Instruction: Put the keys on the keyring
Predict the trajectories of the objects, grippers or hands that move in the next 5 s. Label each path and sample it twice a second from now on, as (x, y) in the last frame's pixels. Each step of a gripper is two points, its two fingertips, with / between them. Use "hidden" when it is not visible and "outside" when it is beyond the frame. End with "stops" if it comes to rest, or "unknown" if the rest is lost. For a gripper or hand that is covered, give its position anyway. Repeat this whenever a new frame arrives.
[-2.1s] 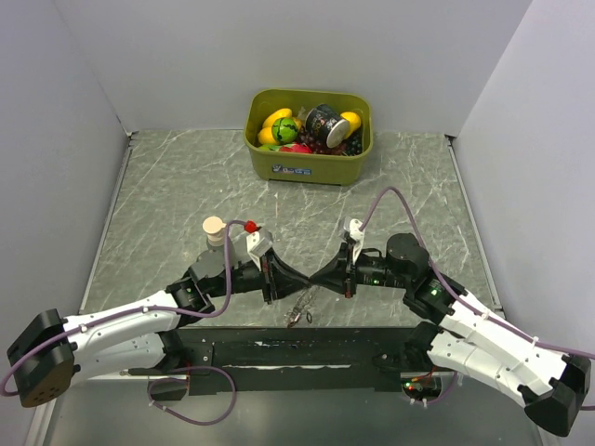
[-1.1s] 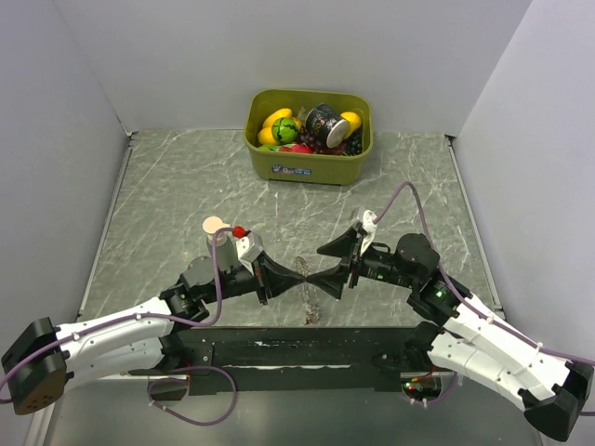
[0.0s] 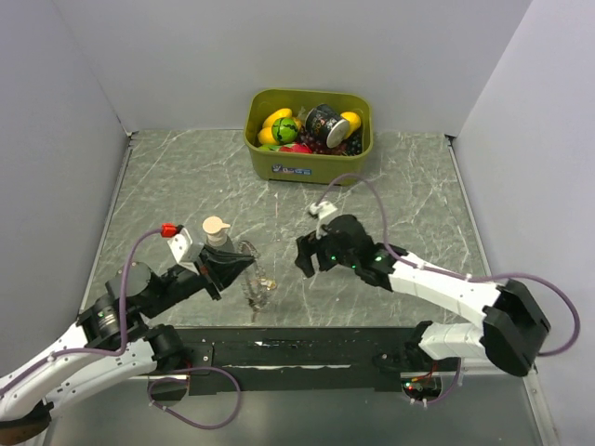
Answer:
large metal keyring: (251, 273) (229, 268) (228, 277) (231, 278) (234, 273) (233, 273) (235, 278) (247, 281) (253, 279) stops
key with yellow tag: (268, 283) (268, 283) hidden (265, 288) (270, 292) (271, 294) (276, 290) (280, 280) (287, 289) (289, 292) (293, 286)
robot's left gripper: (253, 256)/(253, 256) (221, 257)/(221, 257) (223, 258)/(223, 258) (223, 259)/(223, 259) (224, 260)/(224, 260) (226, 261)/(226, 261) (226, 261)/(226, 261) (239, 265)/(239, 265) (249, 265)/(249, 265) stops
robot's right gripper: (296, 262)/(318, 248) (269, 289)/(285, 274) (266, 286)/(274, 279) (270, 280)/(270, 280) (270, 287)/(280, 278) (275, 287)/(281, 282) (280, 285)/(280, 285) (282, 272)/(282, 272) (294, 287)/(294, 287) (291, 287)/(296, 285) (297, 288)/(297, 288)

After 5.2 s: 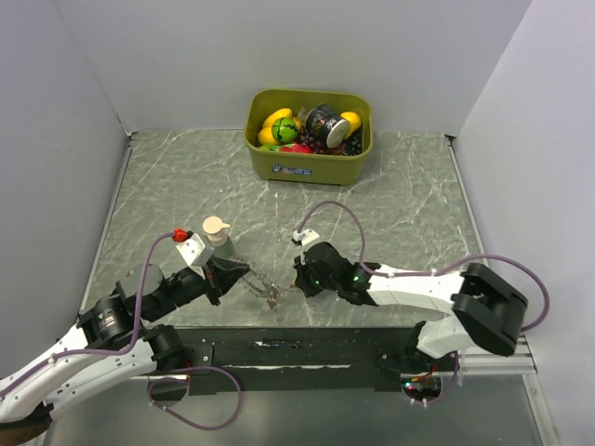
large metal keyring: (258, 281) (262, 283) (273, 300) (277, 295) (281, 287) stops
key with yellow tag: (295, 284) (302, 273) (307, 275) (296, 283) (287, 285) stops
robot's left gripper: (249, 266)/(249, 266) (258, 272)/(258, 272) (272, 285)/(272, 285) (278, 281)/(278, 281) (279, 277)/(279, 277) stops
robot's right gripper: (297, 283)/(297, 283) (303, 267)/(303, 267) (308, 267)/(308, 267) (293, 278)/(293, 278) (286, 281)/(286, 281) (284, 280)/(284, 280) (284, 275)/(284, 275) (284, 274)/(284, 274) (283, 277)/(283, 277) (283, 272)/(283, 272) (282, 272)/(282, 272)

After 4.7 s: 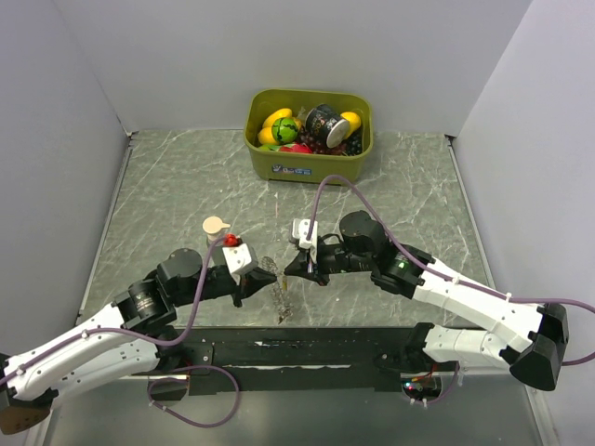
large metal keyring: (276, 287) (279, 291) (284, 292) (281, 299) (288, 289) (293, 284) (293, 287) (294, 286) (297, 299) (294, 288) (292, 285)
key with yellow tag: (284, 282) (282, 284) (287, 287) (292, 290) (294, 290) (293, 292) (293, 291) (296, 285) stops
robot's left gripper: (276, 277)/(276, 277) (275, 278)/(275, 278) (281, 280)/(281, 280) (289, 280)/(289, 280) (289, 280)/(289, 280) (288, 280)/(288, 280) (286, 273)/(288, 282) (285, 262)/(289, 286) (289, 267)/(291, 279) (296, 274)/(296, 275) (292, 275)/(292, 275)
robot's right gripper: (284, 271)/(284, 271) (281, 275)/(281, 275) (293, 282)/(297, 251) (290, 284)/(290, 269) (290, 280)/(290, 280) (289, 280)/(289, 280) (290, 276)/(290, 276) (293, 274)/(293, 274) (295, 276)/(295, 276) (297, 276)/(297, 276) (296, 281)/(298, 256)

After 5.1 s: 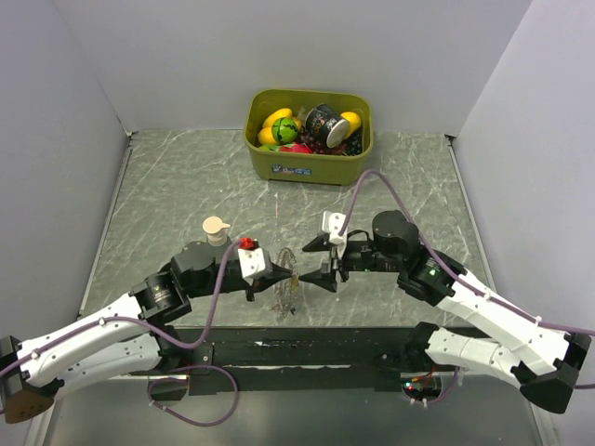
large metal keyring: (285, 281) (287, 282) (291, 283) (296, 288) (289, 286) (295, 288) (311, 284) (339, 271) (333, 269) (322, 277) (319, 280)
key with yellow tag: (295, 281) (298, 282) (299, 284) (298, 285) (296, 285) (302, 287) (316, 291) (343, 274) (337, 282) hidden hidden
robot's left gripper: (292, 273)/(292, 273) (295, 273)/(295, 273) (295, 276)/(295, 276) (295, 275)/(295, 275) (296, 275)/(296, 275) (299, 274)/(299, 274) (314, 273)/(314, 273) (344, 257)/(344, 257) (345, 267)/(345, 267) (332, 277)/(332, 277) (334, 258)/(344, 282)
robot's right gripper: (298, 277)/(302, 249) (304, 283)/(304, 262) (302, 282)/(301, 269) (301, 275)/(301, 275) (298, 277)/(298, 277) (303, 282)/(303, 265) (313, 279)/(322, 240) (327, 274)/(342, 235) (325, 271)/(342, 235) (321, 271)/(338, 236) (321, 272)/(337, 238)

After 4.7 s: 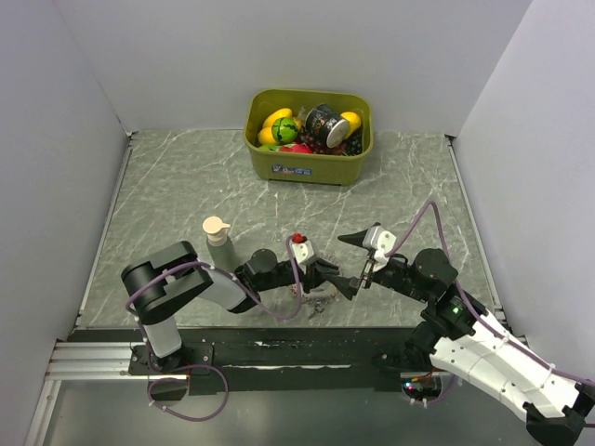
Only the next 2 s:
robot's left gripper: (338, 269)/(340, 272) (331, 257)/(343, 284) (317, 238)/(335, 264) (271, 213)/(302, 228) (207, 224)/(241, 218)
robot's right gripper: (320, 272)/(336, 238) (321, 272)/(337, 238) (319, 259)/(340, 233) (347, 226)/(375, 219) (379, 219)/(407, 224)

